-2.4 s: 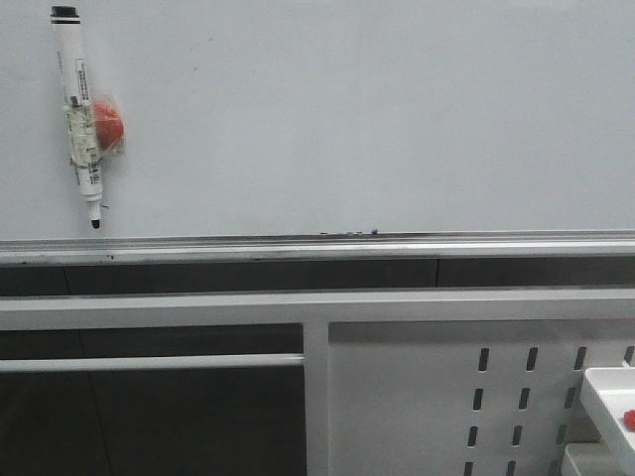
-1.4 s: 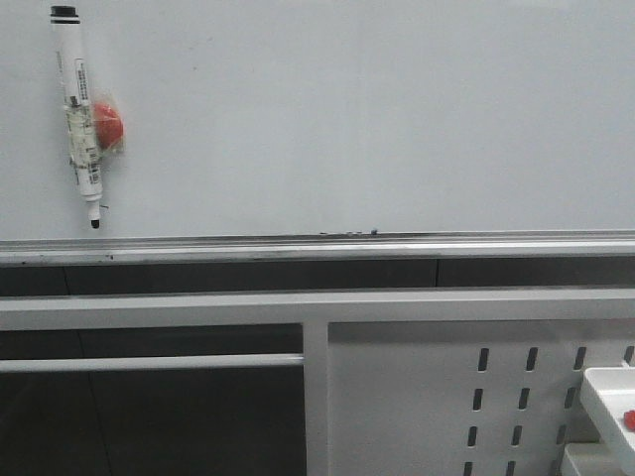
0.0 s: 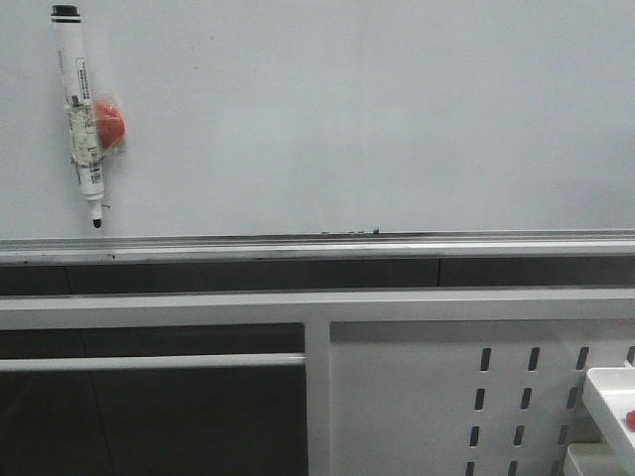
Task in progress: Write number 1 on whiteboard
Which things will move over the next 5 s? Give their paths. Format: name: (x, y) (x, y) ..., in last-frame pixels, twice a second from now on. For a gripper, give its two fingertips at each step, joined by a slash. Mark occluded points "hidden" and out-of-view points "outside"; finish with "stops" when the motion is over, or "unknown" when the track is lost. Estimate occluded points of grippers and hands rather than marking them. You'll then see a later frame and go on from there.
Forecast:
white marker with taped red magnet: (84, 118) (84, 118) (84, 118) (83, 117) (82, 117) (92, 100) (109, 72) (213, 72) (225, 51) (227, 57) (227, 69)
left gripper: outside outside outside outside (134, 124)/(75, 134) (138, 127)/(86, 128) (145, 132)/(104, 119) (233, 169)/(191, 145) (243, 145)/(199, 122) (243, 150)/(198, 125) (234, 159)/(185, 132)
right gripper: outside outside outside outside outside outside outside outside outside (204, 13)/(239, 4) (214, 39)/(253, 24)

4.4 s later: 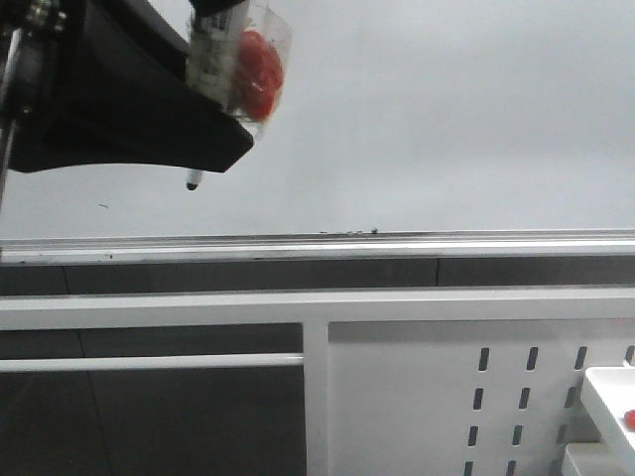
white marker with taped red magnet: (227, 55) (227, 67) (320, 32) (380, 4) (390, 3) (404, 3) (407, 2) (408, 104) (406, 161) (313, 59) (110, 3)
left gripper: (245, 148)/(200, 124) (236, 157)/(188, 131) outside outside outside outside outside outside outside outside outside
right gripper: (201, 8)/(236, 0) (212, 34)/(250, 20) outside outside (417, 0)/(446, 0) (420, 0)/(449, 0) (422, 0)/(451, 0) (403, 90)/(440, 89) (393, 146)/(432, 145) outside outside

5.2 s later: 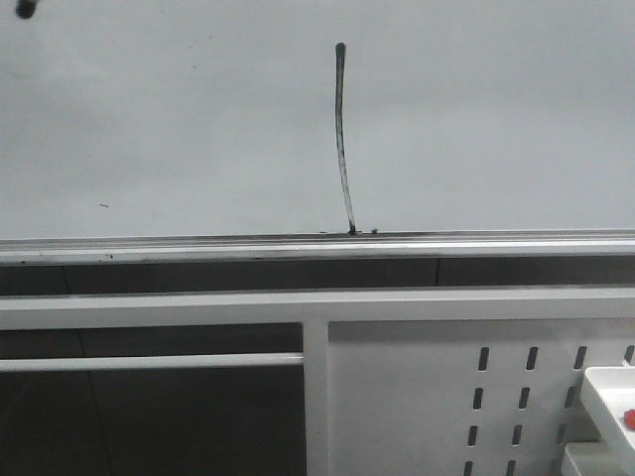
white marker with taped red magnet: (27, 3) (73, 4) (78, 3) (34, 2) (45, 3) (64, 4) (74, 4) (74, 4) (146, 3) (202, 40) (225, 70)
left gripper: outside outside outside outside outside outside outside outside outside (217, 102)/(189, 99) (236, 99)/(207, 97)

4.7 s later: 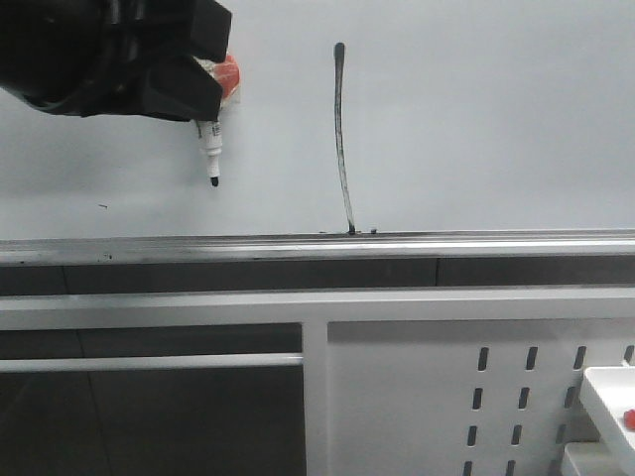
white marker with taped red magnet: (206, 74) (242, 65) stops
left gripper: (217, 102)/(189, 99) (253, 95)/(224, 94) (257, 93)/(227, 93) (278, 69)/(201, 81) outside outside outside outside outside outside outside

